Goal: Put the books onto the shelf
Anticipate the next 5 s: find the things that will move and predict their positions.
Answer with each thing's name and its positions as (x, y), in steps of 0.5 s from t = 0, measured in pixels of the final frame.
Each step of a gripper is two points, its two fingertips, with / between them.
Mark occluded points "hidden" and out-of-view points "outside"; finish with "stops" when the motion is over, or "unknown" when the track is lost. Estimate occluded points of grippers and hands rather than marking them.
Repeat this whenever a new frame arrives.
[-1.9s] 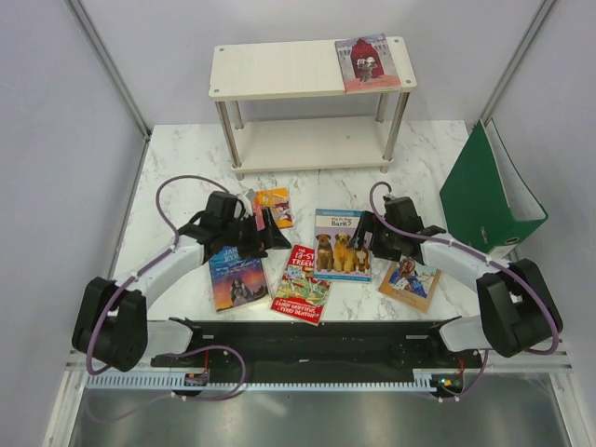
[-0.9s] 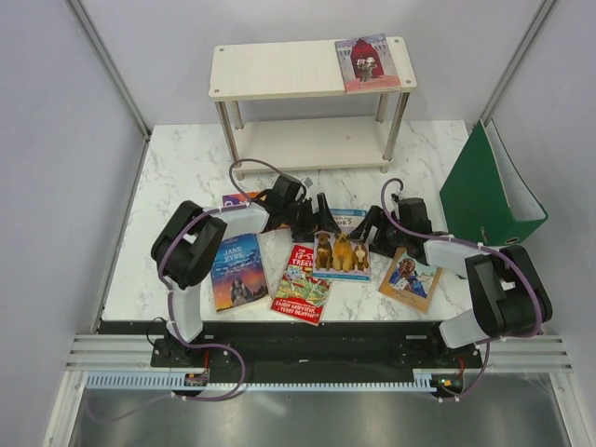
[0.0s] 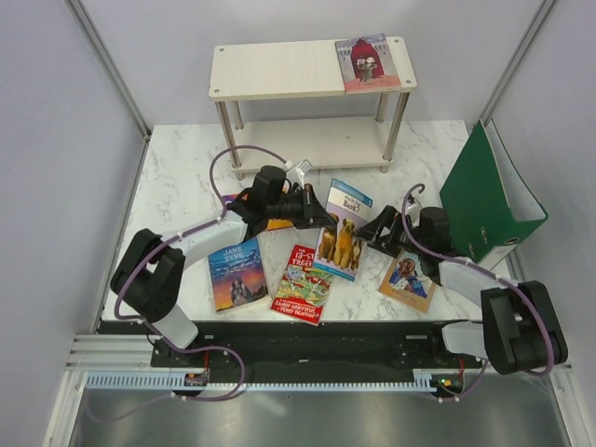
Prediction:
dog picture book: (343, 229) (349, 227) (352, 220) (351, 205) (350, 193) (338, 175) (317, 114) (273, 43) (267, 54) (262, 60) (263, 61)
robot's left gripper: (336, 224)/(336, 224) (339, 219)/(339, 219) (336, 211)/(336, 211) (331, 216)/(336, 214) (315, 227)/(320, 227) (315, 228)/(315, 228) (296, 163)/(296, 163) (261, 84)/(261, 84) (251, 81)/(251, 80) (240, 79)/(240, 74) (244, 81)/(245, 71)
robot's right gripper: (352, 233)/(367, 243) (351, 222)/(360, 227) (354, 214)/(356, 216) (353, 208)/(353, 208) (352, 186)/(352, 186) (351, 185)/(353, 190) (359, 221)/(374, 225) (354, 241)/(372, 246) (354, 246)/(372, 252) stops

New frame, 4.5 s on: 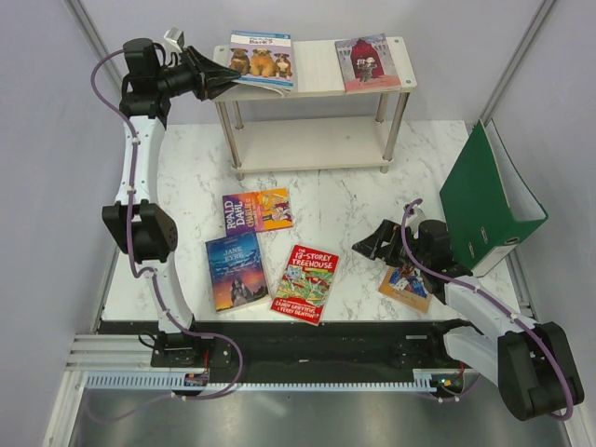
red Treehouse book: (305, 284) (305, 284) (305, 284) (305, 284) (305, 284) (305, 284) (302, 285) (305, 281) (305, 257) (310, 220) (311, 207)
robot's left gripper: (240, 79)/(241, 74) (244, 82)/(245, 70) (239, 95)/(244, 77) (231, 126)/(242, 109) (242, 187)/(258, 178) (274, 267)/(292, 263) (283, 271)/(301, 266) (286, 271)/(303, 266) (282, 264)/(307, 259) (276, 233)/(297, 236) (279, 227)/(298, 231)
robot's right gripper: (354, 246)/(372, 251) (354, 245)/(372, 251) (353, 246)/(371, 251) (353, 249)/(371, 254) (341, 261)/(357, 269) (327, 278)/(340, 287) (319, 278)/(325, 283) (317, 281)/(325, 285) (318, 272)/(319, 272) (324, 216)/(326, 216) (325, 206)/(326, 206)

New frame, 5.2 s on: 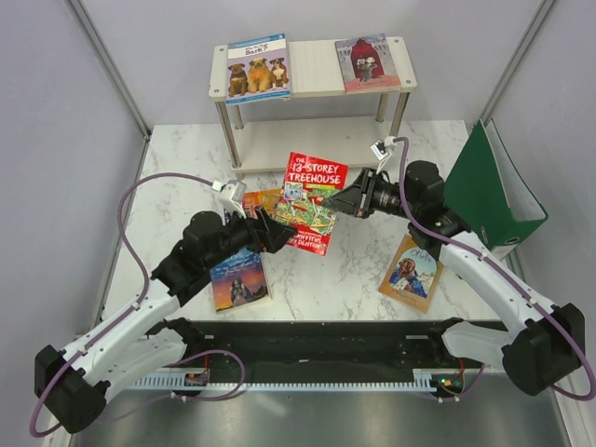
red Treehouse book: (311, 203) (314, 199) (315, 194) (308, 170) (279, 79) (264, 42) (262, 51) (259, 52) (256, 59) (247, 63) (258, 62)
robot's left gripper: (275, 225)/(296, 228) (282, 222)/(294, 225) (290, 224)/(292, 224) (291, 203)/(294, 204) (250, 83)/(253, 81) (248, 77)/(249, 74) (246, 72)/(247, 69) (245, 76)/(246, 72) (239, 77)/(240, 71) (230, 78)/(231, 70) (238, 72)/(239, 70)
robot's right gripper: (325, 202)/(326, 202) (328, 199)/(329, 198) (329, 194)/(331, 194) (334, 198)/(350, 196) (342, 244)/(361, 246) (344, 260)/(363, 262) stops

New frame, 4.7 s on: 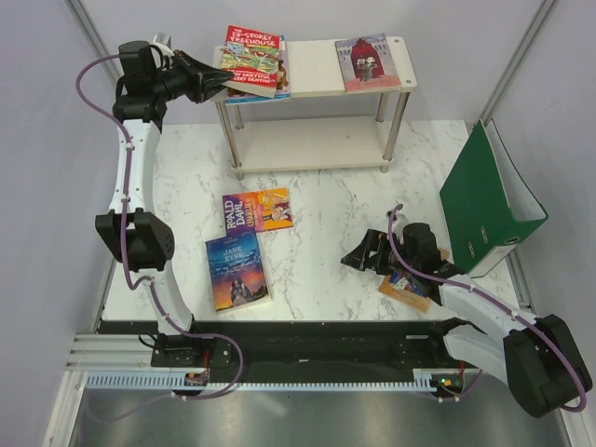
red Treehouse book: (250, 61) (262, 63) (269, 63) (257, 57) (248, 58) (246, 62) (239, 66) (237, 71) stops
robot's left gripper: (232, 78)/(233, 76) (246, 75)/(247, 72) (253, 82)/(253, 79) (240, 78)/(241, 75) (230, 78)/(230, 73) (231, 83)/(232, 66) (219, 88)/(226, 60) (220, 98)/(228, 71) (213, 109)/(226, 85) (208, 121)/(222, 100) (213, 105)/(215, 102)

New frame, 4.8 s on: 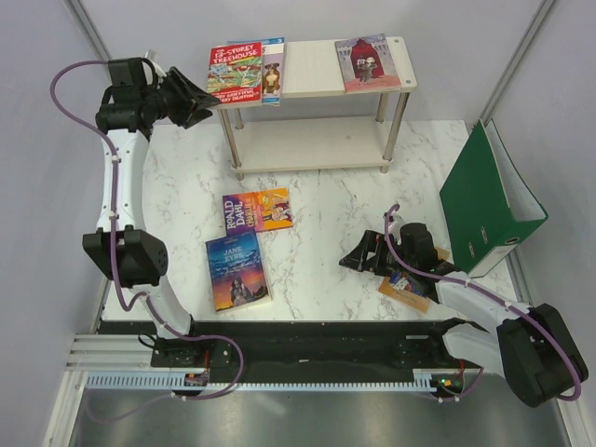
dog picture book: (253, 72) (259, 71) (265, 70) (271, 70) stops
red Treehouse book: (235, 75) (243, 70) (252, 66) (261, 62) (275, 66) (290, 70) (292, 66) (287, 56) (275, 48) (274, 49) (278, 53)
robot's left gripper: (211, 112)/(218, 101) (214, 103)/(215, 100) (220, 92)/(222, 89) (236, 85)/(237, 82) (247, 78)/(248, 75) (259, 87)/(259, 84) (261, 83)/(260, 80) (256, 76)/(255, 73) (244, 70)/(243, 67) (244, 71)/(243, 68) (252, 74)/(251, 72)

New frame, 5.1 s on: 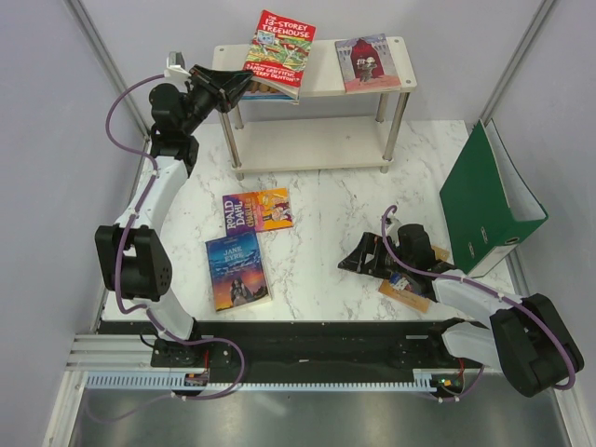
red Treehouse book: (278, 54) (278, 59) (278, 65) (279, 68) (280, 69) (280, 70) (280, 70) (280, 70) (280, 70) (283, 69) (284, 67)
robot's left gripper: (251, 74)/(251, 71) (252, 75)/(252, 71) (252, 82)/(252, 68) (254, 91)/(254, 74) (255, 96)/(256, 79) (248, 102)/(254, 83) (234, 81)/(245, 64) (244, 104)/(254, 89) (257, 107)/(266, 93) (260, 99)/(263, 95) (261, 96)/(261, 96)

